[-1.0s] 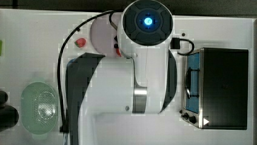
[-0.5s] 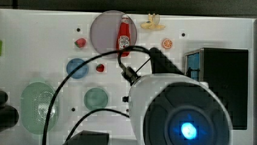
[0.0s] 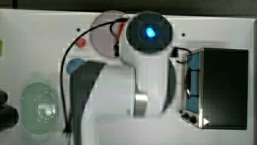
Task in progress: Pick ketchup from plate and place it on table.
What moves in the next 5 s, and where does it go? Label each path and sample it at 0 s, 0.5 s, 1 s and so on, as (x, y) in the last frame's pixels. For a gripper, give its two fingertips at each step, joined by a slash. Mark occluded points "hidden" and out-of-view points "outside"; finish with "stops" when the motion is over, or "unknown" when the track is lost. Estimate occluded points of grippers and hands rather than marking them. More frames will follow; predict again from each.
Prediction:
red ketchup bottle: (124, 37) (124, 37) (124, 37) (124, 37) hidden hidden (125, 33) hidden hidden (145, 39) (147, 62)
gripper: (142, 72)/(124, 55) (136, 66)/(118, 57) (137, 54)/(120, 49) (136, 44)/(119, 41) (132, 42)/(116, 41) (131, 41)/(117, 40) (131, 38)/(120, 37) (128, 40)/(116, 39) (132, 34)/(116, 31) (150, 55)/(134, 51) (154, 83)/(140, 79)

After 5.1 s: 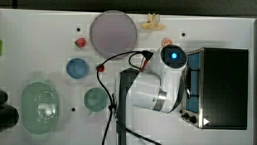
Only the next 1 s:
gripper: (153, 84)/(140, 79) (148, 85)/(137, 81) (147, 88)/(133, 83)

